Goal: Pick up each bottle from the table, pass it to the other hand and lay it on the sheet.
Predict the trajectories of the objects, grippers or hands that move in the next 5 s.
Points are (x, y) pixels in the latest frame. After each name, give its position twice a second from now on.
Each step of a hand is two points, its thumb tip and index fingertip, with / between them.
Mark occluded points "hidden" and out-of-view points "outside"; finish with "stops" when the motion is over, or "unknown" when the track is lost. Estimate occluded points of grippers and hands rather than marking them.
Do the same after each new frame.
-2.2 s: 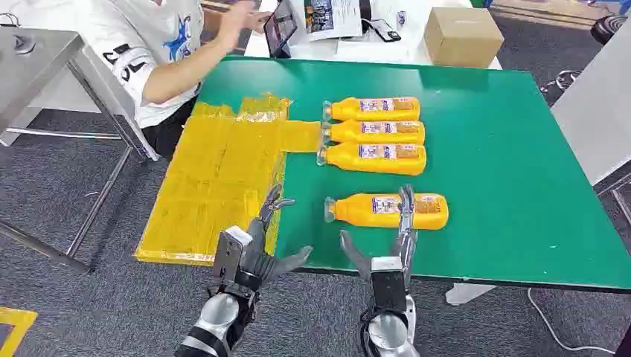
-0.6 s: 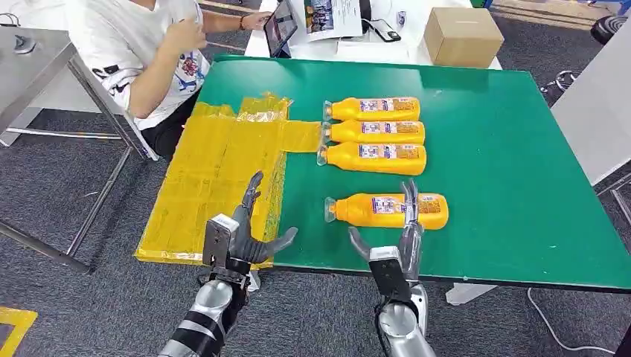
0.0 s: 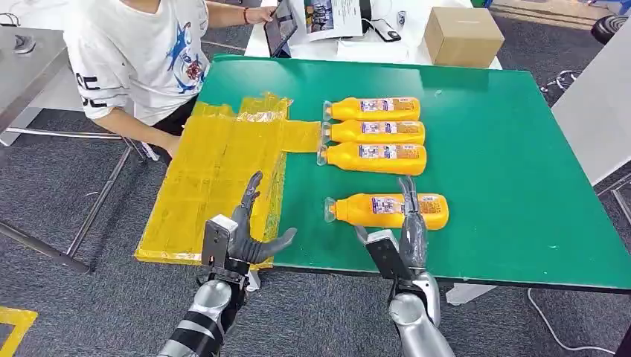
orange juice bottle: (388, 211) (388, 211) (388, 206) (388, 203) (388, 203) (390, 206) (390, 208) (391, 205) (391, 202) (379, 192) (368, 169)
right robot hand: (358, 227)/(405, 177) (381, 219)/(414, 173) (385, 220)/(409, 171) (386, 220)/(402, 169) (384, 222)/(394, 170) (391, 226)/(391, 176) (396, 229)/(394, 179) (400, 227)/(398, 184) (401, 225)/(402, 186) (388, 217)/(395, 178) (374, 198)/(390, 158)
human hand on the right: (275, 9)/(273, 19) (275, 9)/(273, 17) (269, 6)/(271, 14) (265, 5)/(270, 12) (265, 4)/(270, 12) (265, 4)/(270, 12) (224, 3)/(221, 4) (202, 3)/(197, 0) outside (193, 27)/(182, 33) (196, 50)/(189, 59)

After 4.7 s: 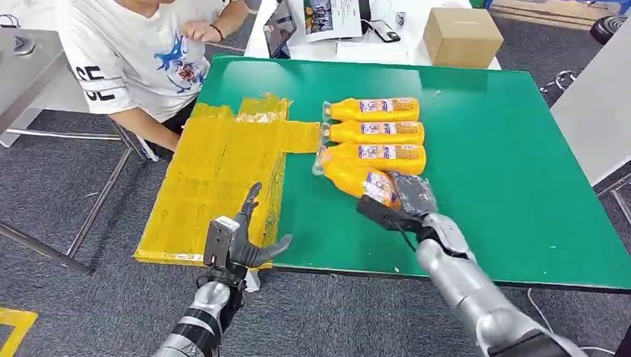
orange juice bottle: (371, 185) (366, 158) (369, 156) (352, 190) (341, 216) (349, 208) (345, 208) (325, 218) (305, 229) (286, 241) (277, 244)
left robot hand: (290, 236)/(260, 183) (288, 235)/(255, 183) (288, 235)/(255, 183) (302, 241)/(278, 183) (313, 247)/(296, 183) (315, 251)/(298, 184) (317, 254)/(301, 186) (315, 256)/(300, 189) (311, 257)/(294, 193) (306, 258)/(289, 197) (298, 254)/(286, 215)
right robot hand: (380, 212)/(389, 174) (370, 189)/(390, 147) (371, 189)/(393, 145) (347, 218)/(377, 177) (329, 240)/(366, 203) (333, 233)/(374, 204) (328, 233)/(370, 206) (313, 243)/(347, 212) (298, 255)/(327, 221) (284, 266)/(307, 231) (279, 268)/(301, 233)
human hand on the right: (193, 27)/(182, 33) (198, 65)/(193, 76) (205, 65)/(202, 76) (207, 63)/(205, 75) stops

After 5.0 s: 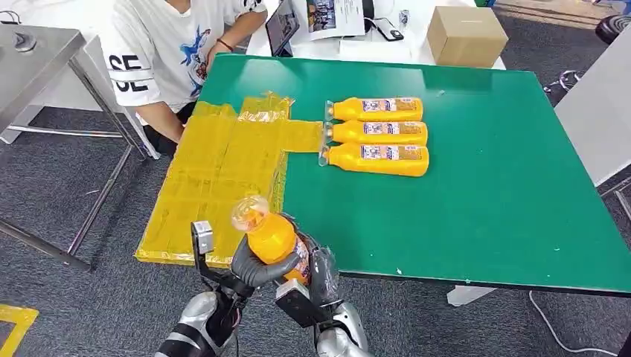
orange juice bottle: (277, 244) (273, 243) (232, 203) (220, 184) (218, 201) (215, 216) (225, 211) (226, 212) (226, 173) (226, 133) (227, 94)
orange juice bottle: (376, 159) (376, 159) (377, 160) (389, 202) (393, 215) stops
left robot hand: (298, 254)/(286, 215) (295, 251)/(283, 213) (262, 209)/(239, 178) (243, 197)/(226, 160) (229, 221)/(240, 184) (223, 242)/(245, 205) (232, 240)/(253, 192) (234, 240)/(253, 198) (227, 217)/(220, 171) (220, 194)/(186, 144) (213, 171)/(153, 116)
right robot hand: (279, 268)/(301, 233) (273, 280)/(305, 211) (290, 265)/(297, 198) (337, 242)/(356, 164) (353, 230)/(373, 152) (347, 232)/(360, 155) (338, 242)/(347, 165) (337, 245)/(344, 170) (339, 231)/(357, 163) (342, 218)/(370, 157) (344, 204)/(383, 151)
human hand on the left: outside (193, 100)/(187, 115) (315, 137)/(318, 156) (348, 185)/(353, 209) (315, 105)/(324, 117) (204, 1)/(216, 0) (192, 6)/(199, 7) (194, 76)/(195, 82) (193, 79)/(195, 90) (191, 82)/(194, 98) (189, 85)/(193, 106)

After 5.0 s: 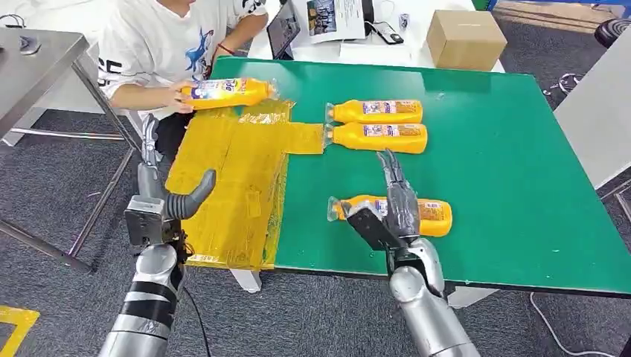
orange juice bottle: (392, 214) (392, 214) (392, 214) (392, 213) (392, 210) (392, 207) (392, 206) (380, 200) (368, 192) (440, 131) (411, 160)
left robot hand: (213, 171)/(153, 116) (221, 177)/(165, 121) (230, 183)/(178, 126) (238, 188)/(190, 130) (244, 192)/(200, 134) (250, 196)/(210, 138) (255, 198)/(218, 141) (259, 201)/(224, 144) (261, 204)/(226, 146) (287, 213)/(259, 153) (311, 229)/(293, 162)
right robot hand: (344, 204)/(383, 151) (355, 212)/(384, 158) (365, 219)/(385, 166) (376, 226)/(387, 173) (389, 230)/(395, 178) (401, 235)/(402, 182) (407, 234)/(405, 189) (395, 227)/(395, 188) (383, 223)/(385, 184) (417, 171)/(470, 132) (393, 195)/(439, 159)
human hand on the left: (189, 85)/(193, 106) (189, 104)/(193, 121) (189, 124)/(192, 137) (189, 139)/(191, 149) stops

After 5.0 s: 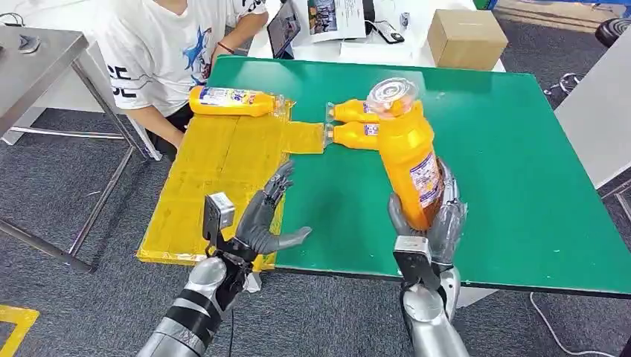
orange juice bottle: (411, 160) (388, 169) (309, 211) (285, 225) (283, 227) (284, 226) (282, 224) (271, 212) (248, 194) (217, 171) (212, 185)
orange juice bottle: (378, 135) (378, 135) (378, 135) (378, 135) (396, 179) (389, 225) stops
left robot hand: (311, 229)/(293, 162) (312, 233)/(299, 163) (311, 239)/(303, 169) (307, 242)/(299, 175) (305, 244)/(297, 178) (305, 240)/(300, 198) (304, 236)/(297, 196) (295, 222)/(281, 186) (269, 207)/(262, 169) (230, 191)/(239, 147) (224, 203)/(239, 167)
right robot hand: (393, 195)/(439, 159) (375, 204)/(416, 167) (305, 250)/(332, 204) (284, 263)/(306, 216) (281, 263)/(304, 218) (278, 263)/(306, 216) (265, 273)/(304, 207) (286, 258)/(307, 196) (319, 247)/(346, 173) (361, 238)/(409, 143) (371, 236)/(416, 139)
human hand on the left: (191, 143)/(192, 153) (191, 143)/(192, 153) (168, 66)/(176, 75) (303, 108)/(303, 125) (338, 160)/(339, 182) (338, 206)/(345, 222) (239, 41)/(245, 51) (199, 110)/(197, 124) (185, 138)/(181, 153) stops

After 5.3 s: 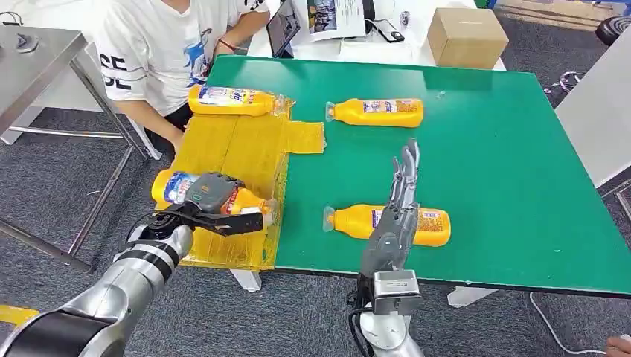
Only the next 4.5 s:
orange juice bottle: (212, 198) (209, 203) (208, 204) (209, 202) (210, 202) (219, 169) (229, 136) (233, 122) stops
orange juice bottle: (389, 225) (389, 225) (389, 225) (389, 225) (389, 225) (389, 224) (389, 224) (389, 221) (388, 216) (388, 209)
left robot hand: (225, 215)/(243, 184) (221, 222)/(239, 190) (233, 232)/(246, 182) (240, 232)/(251, 184) (237, 229)/(251, 184) (223, 207)/(204, 161) (209, 184)/(157, 138) (208, 177)/(146, 129) (221, 180)/(166, 130) (231, 184)/(180, 134)
right robot hand: (372, 235)/(412, 140) (359, 235)/(381, 149) (348, 240)/(360, 153) (344, 238)/(353, 157) (343, 236)/(351, 158) (361, 238)/(375, 172) (379, 241)/(399, 186) (390, 239)/(409, 188) (395, 236)/(406, 185) (400, 234)/(405, 184)
human hand on the left: (187, 140)/(184, 153) (186, 140)/(183, 153) (159, 143)/(139, 170) (182, 177)/(171, 200) (183, 177)/(172, 201) (183, 142)/(184, 167) (183, 108)/(197, 134) (254, 92)/(268, 98) (338, 97)/(340, 105) (363, 103)/(359, 119)

